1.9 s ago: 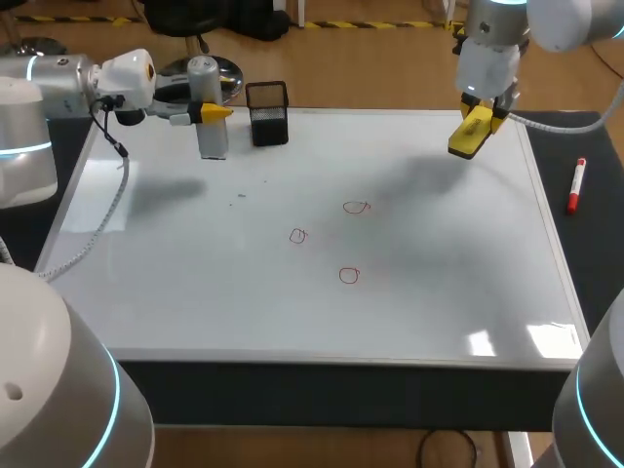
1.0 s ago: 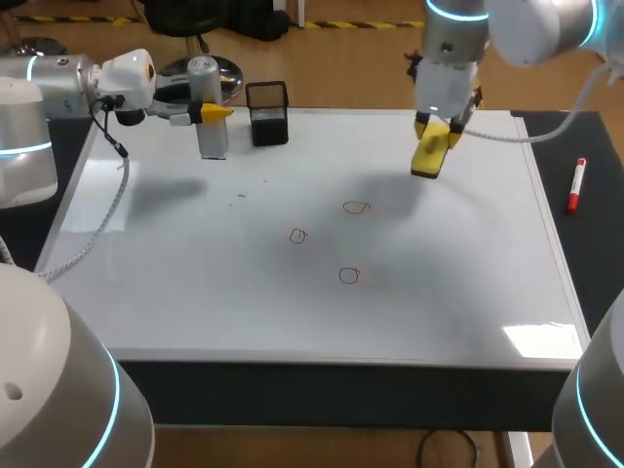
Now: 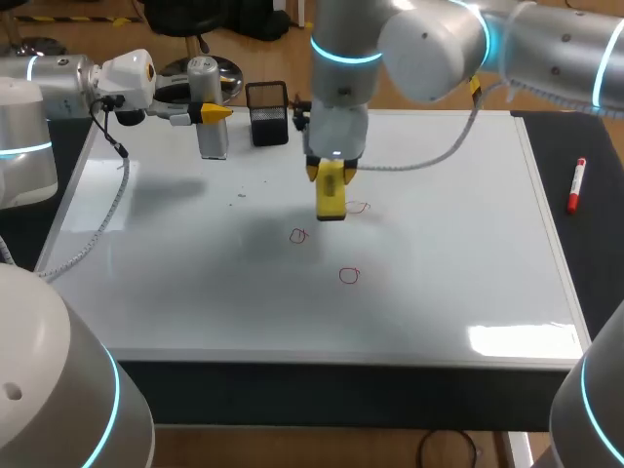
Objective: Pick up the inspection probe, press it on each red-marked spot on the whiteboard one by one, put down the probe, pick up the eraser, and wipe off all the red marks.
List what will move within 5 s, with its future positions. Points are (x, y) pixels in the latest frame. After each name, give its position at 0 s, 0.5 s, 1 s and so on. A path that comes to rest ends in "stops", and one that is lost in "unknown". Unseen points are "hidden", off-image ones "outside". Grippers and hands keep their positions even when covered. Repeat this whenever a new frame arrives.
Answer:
yellow whiteboard eraser: (331, 190) (302, 209) (288, 221) (284, 233) (292, 233) (299, 223) (306, 213) (305, 205) (292, 221) (284, 238) (289, 243)
robot's right gripper: (332, 177) (300, 196) (287, 208) (281, 222) (291, 221) (305, 223) (306, 212) (314, 182) (290, 212) (283, 228) (286, 230)

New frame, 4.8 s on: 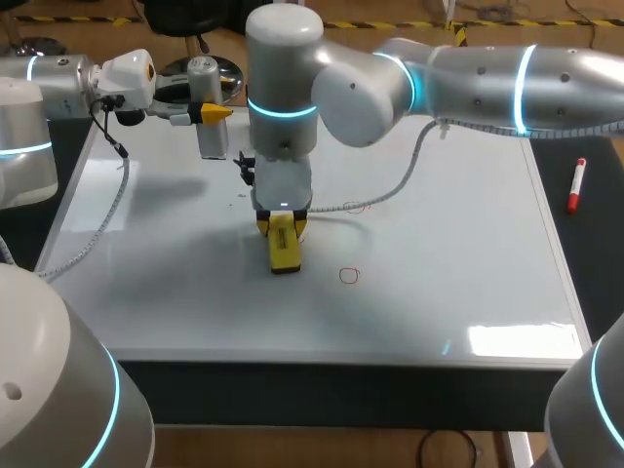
yellow whiteboard eraser: (284, 243) (298, 242) (307, 239) (312, 215) (331, 185) (384, 159) (437, 138) (475, 132) (490, 128) stops
gray inspection probe: (209, 109) (209, 109) (209, 109) (209, 109) (209, 109) (209, 109) (209, 109) (209, 109) (209, 109) (209, 109) (222, 112)
robot's right gripper: (283, 231) (297, 230) (312, 230) (311, 195) (329, 177) (391, 146) (447, 127) (487, 123) (503, 120) stops

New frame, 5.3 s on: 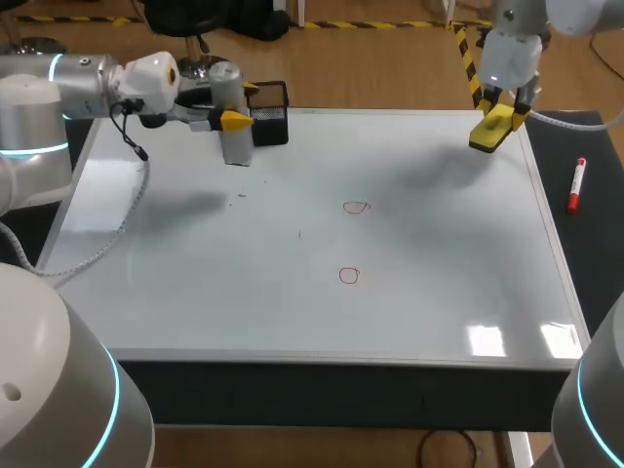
gray inspection probe: (232, 114) (281, 126) (319, 139) (350, 153) (360, 159) (363, 165) (362, 168) (362, 168) (361, 166) (360, 161) (345, 143)
robot's left gripper: (249, 101) (303, 116) (341, 128) (372, 143) (379, 149) (381, 156) (380, 159) (379, 158) (379, 159) (379, 154) (364, 132)

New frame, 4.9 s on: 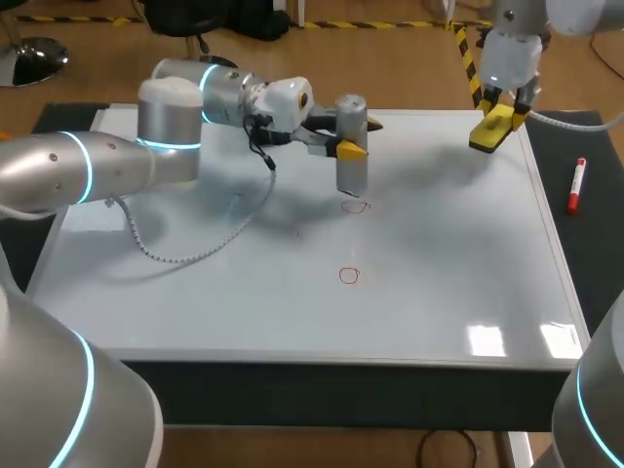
yellow whiteboard eraser: (492, 128) (492, 128) (492, 128) (492, 128) (492, 128) (492, 128) (492, 128) (467, 132) (420, 145) (391, 170) (387, 173)
gray inspection probe: (352, 146) (315, 132) (260, 114) (224, 111) (202, 115) (196, 117) stops
robot's left gripper: (370, 136) (332, 121) (278, 102) (236, 97) (217, 101) (210, 102) stops
robot's right gripper: (504, 120) (504, 120) (504, 120) (504, 120) (504, 120) (504, 120) (504, 120) (475, 122) (424, 134) (391, 157) (386, 161)

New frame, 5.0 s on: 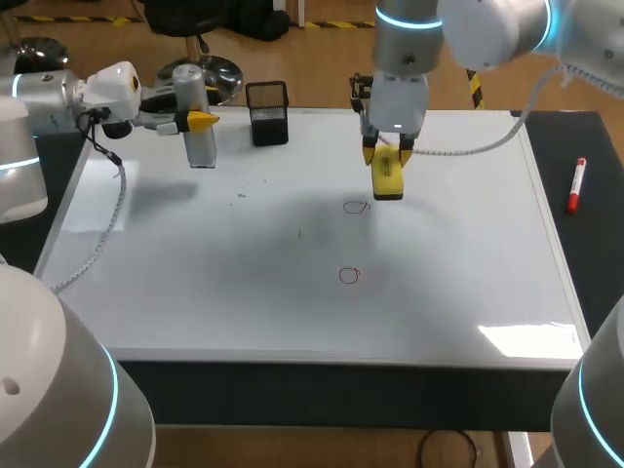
yellow whiteboard eraser: (387, 173) (381, 181) (362, 197) (348, 206) (350, 209) (362, 211) (386, 212) (392, 212) (393, 195) (397, 192) (406, 188)
robot's right gripper: (386, 161) (380, 169) (354, 195) (344, 194) (346, 198) (360, 200) (385, 201) (390, 200) (390, 180) (395, 179) (403, 179)

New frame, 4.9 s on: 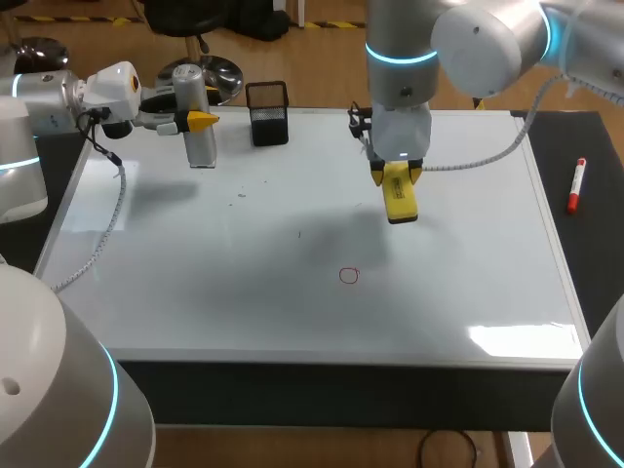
yellow whiteboard eraser: (399, 193) (436, 170) (466, 149) (473, 141) stops
gray inspection probe: (196, 117) (196, 117) (196, 117) (196, 117) (196, 117) (201, 122) (227, 148) (272, 176) (314, 206) (341, 223) (355, 230)
robot's left gripper: (210, 103) (210, 103) (210, 103) (210, 103) (210, 103) (210, 103) (234, 128) (292, 167) (332, 197) (361, 214) (374, 222)
robot's right gripper: (397, 180) (435, 159) (476, 137) (482, 131) stops

